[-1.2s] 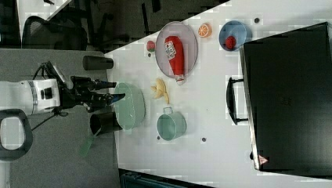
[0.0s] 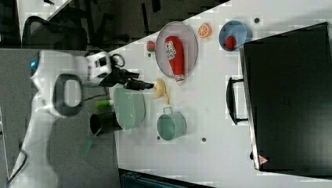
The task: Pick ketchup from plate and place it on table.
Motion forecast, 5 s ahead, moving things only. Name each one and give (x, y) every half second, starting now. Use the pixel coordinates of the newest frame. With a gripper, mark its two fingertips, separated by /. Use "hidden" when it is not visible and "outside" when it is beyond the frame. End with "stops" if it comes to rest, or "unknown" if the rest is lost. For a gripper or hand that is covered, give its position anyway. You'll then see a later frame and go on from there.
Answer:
red ketchup bottle: (175, 58) (175, 58) (175, 58) (175, 58) (174, 57) (162, 55) (151, 52) (141, 52) (142, 70) (162, 87) (187, 104)
black two-finger gripper: (154, 86)/(140, 75) (165, 71)/(153, 65) (174, 61)/(165, 58) (180, 59)/(171, 56) (184, 57)/(175, 54) (174, 55)/(164, 52) (163, 53)/(152, 50) (154, 53)/(142, 51) (155, 74)/(143, 72) (172, 91)/(161, 89) (192, 108)/(182, 105)

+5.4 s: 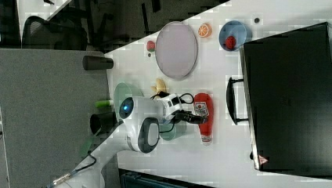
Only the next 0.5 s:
black two-finger gripper: (207, 120)/(197, 116) (179, 107)/(163, 97)

